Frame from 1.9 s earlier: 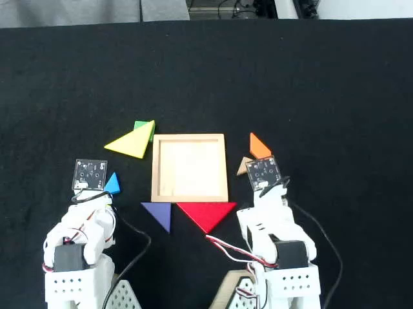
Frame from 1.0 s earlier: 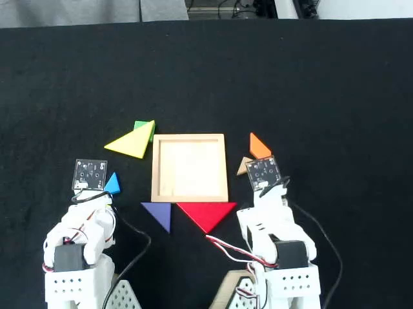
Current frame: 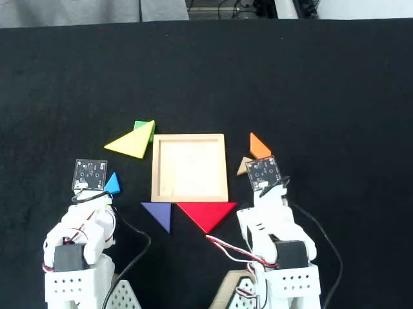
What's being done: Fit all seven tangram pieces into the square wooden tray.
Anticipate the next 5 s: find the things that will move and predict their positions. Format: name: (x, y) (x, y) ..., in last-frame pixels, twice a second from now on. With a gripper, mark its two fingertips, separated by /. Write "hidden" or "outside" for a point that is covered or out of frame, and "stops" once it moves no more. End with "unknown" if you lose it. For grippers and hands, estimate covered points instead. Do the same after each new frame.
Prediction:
left gripper: (94, 192)/(99, 192) (94, 192)/(99, 192) (94, 192)/(99, 192) (94, 192)/(99, 192) (93, 190)/(98, 191) (92, 188)/(97, 189) (92, 188)/(97, 189) (92, 188)/(97, 189) (93, 189)/(97, 190) (97, 188)/(102, 189) (79, 177)/(96, 177)
right gripper: (246, 202)/(271, 194) (245, 178)/(275, 171) (256, 151)/(290, 144) (269, 146)/(304, 141) (278, 164)/(311, 162) (278, 166)/(310, 164) (276, 170)/(309, 167) (270, 170)/(303, 167) (268, 161)/(302, 157) (249, 148)/(285, 139) (250, 150)/(285, 142)

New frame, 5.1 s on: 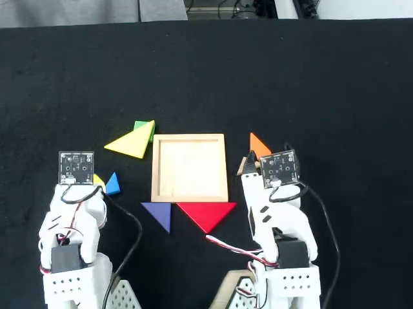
large yellow triangle: (134, 142) (134, 142) (134, 142) (134, 142) (134, 142) (134, 142) (134, 142) (134, 142) (134, 142) (131, 139) (126, 133)
left gripper: (75, 174)/(94, 174) (80, 164)/(102, 166) (109, 162)/(118, 166) (109, 157)/(118, 161) (97, 162)/(125, 169) (98, 157)/(121, 163) (118, 157)/(137, 170) (119, 143)/(141, 162) (121, 138)/(145, 162) (121, 131)/(147, 153) (119, 120)/(144, 136)

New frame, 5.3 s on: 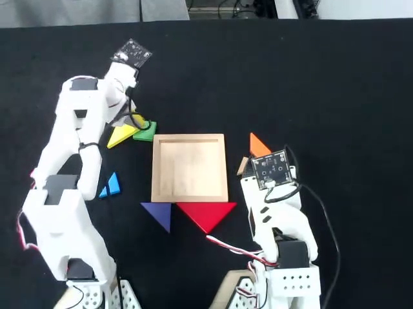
large yellow triangle: (124, 131) (124, 130) (124, 130) (124, 130) (125, 128) (123, 126) (112, 122) hidden hidden hidden hidden
green square: (145, 131) (144, 132) (143, 135) (143, 136) (144, 133) (138, 130) (133, 127) stops
left gripper: (119, 114)/(143, 126) (119, 117)/(150, 122) (118, 119)/(147, 129) (119, 120)/(147, 131) (121, 120)/(149, 131) (122, 119)/(142, 127) (113, 116)/(131, 122) (94, 111)/(110, 116) (77, 108)/(88, 112) (68, 108)/(76, 111) (69, 106)/(75, 108)

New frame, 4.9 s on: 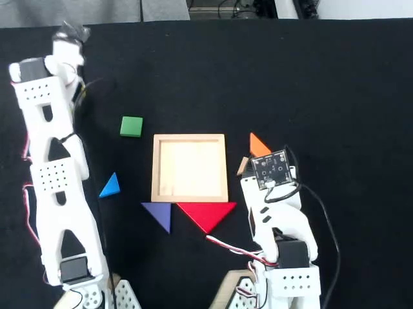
large yellow triangle: hidden (94, 118) (137, 147) (159, 161) (165, 166) (166, 167) (165, 168) (163, 168) (161, 168) (167, 167) (170, 167)
left gripper: (65, 106)/(72, 108) (90, 108)/(100, 109) (133, 139)/(143, 139) (156, 154)/(164, 154) (161, 159)/(169, 159) (162, 161)/(170, 161) (161, 162)/(171, 162) (159, 162)/(173, 162) (156, 162)/(176, 162) (174, 163)/(194, 164) (187, 166)/(207, 168)
right gripper: (251, 156)/(286, 145) (251, 156)/(286, 145) (260, 155)/(296, 147) (267, 155)/(304, 148) stops

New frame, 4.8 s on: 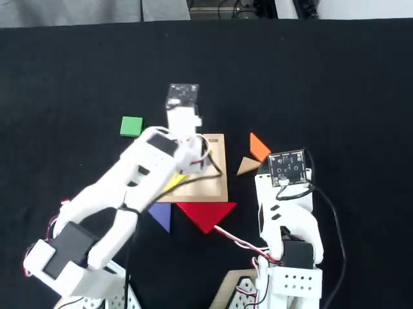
left gripper: (185, 164)/(205, 165) (190, 170)/(209, 172) (189, 169)/(209, 171) (177, 163)/(197, 164) (158, 157)/(178, 157) (132, 153)/(155, 149) (107, 148)/(132, 142) (85, 161)/(110, 155) (76, 183)/(100, 181) (85, 194)/(105, 196) (85, 194)/(105, 195)
right gripper: (268, 155)/(305, 148) (268, 155)/(305, 148) (268, 155)/(305, 148) (268, 155)/(305, 148) (263, 160)/(298, 151) (239, 182)/(266, 165) (215, 204)/(234, 179) (205, 223)/(216, 193) (204, 236)/(209, 203) (204, 233)/(206, 201) (205, 234)/(207, 204)

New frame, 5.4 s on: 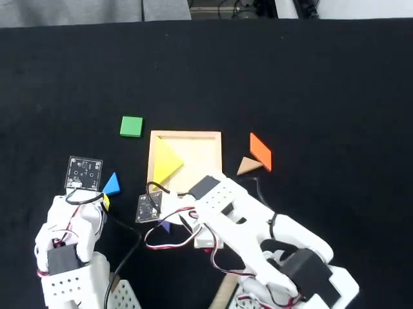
large red triangle: (208, 228) (210, 230) hidden (200, 236) (206, 224) (211, 214) (211, 214) (211, 214) hidden hidden hidden
right gripper: (206, 235)/(207, 207) (205, 242)/(206, 221) (204, 239)/(205, 220) (202, 233)/(204, 216) (211, 225)/(219, 205) (217, 220)/(229, 196) (211, 225)/(222, 199) (207, 231)/(216, 203) (206, 234)/(213, 205) stops

